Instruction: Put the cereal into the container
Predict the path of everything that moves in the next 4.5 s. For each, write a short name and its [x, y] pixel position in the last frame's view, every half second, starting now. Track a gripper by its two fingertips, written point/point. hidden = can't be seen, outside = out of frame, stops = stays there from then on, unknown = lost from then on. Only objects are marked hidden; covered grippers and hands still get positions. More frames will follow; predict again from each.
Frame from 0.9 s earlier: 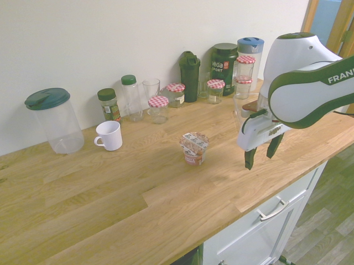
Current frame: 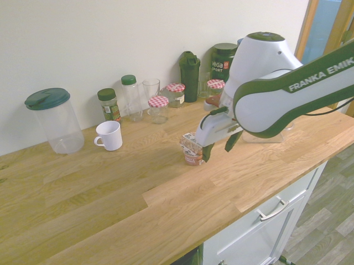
small cereal cup: [194, 148] [193, 148] [190, 148] [188, 148] [186, 138] [207, 122] [235, 119] [264, 115] [268, 120] [268, 122]
robot gripper: [206, 161]/[227, 151] [187, 161]/[208, 150] [181, 160]/[201, 150] [180, 159]/[198, 149] [178, 149]/[195, 140] [198, 133]/[215, 125] [226, 128]/[244, 122] [254, 123]/[272, 120] [258, 126]/[277, 123] [257, 128]/[277, 125]

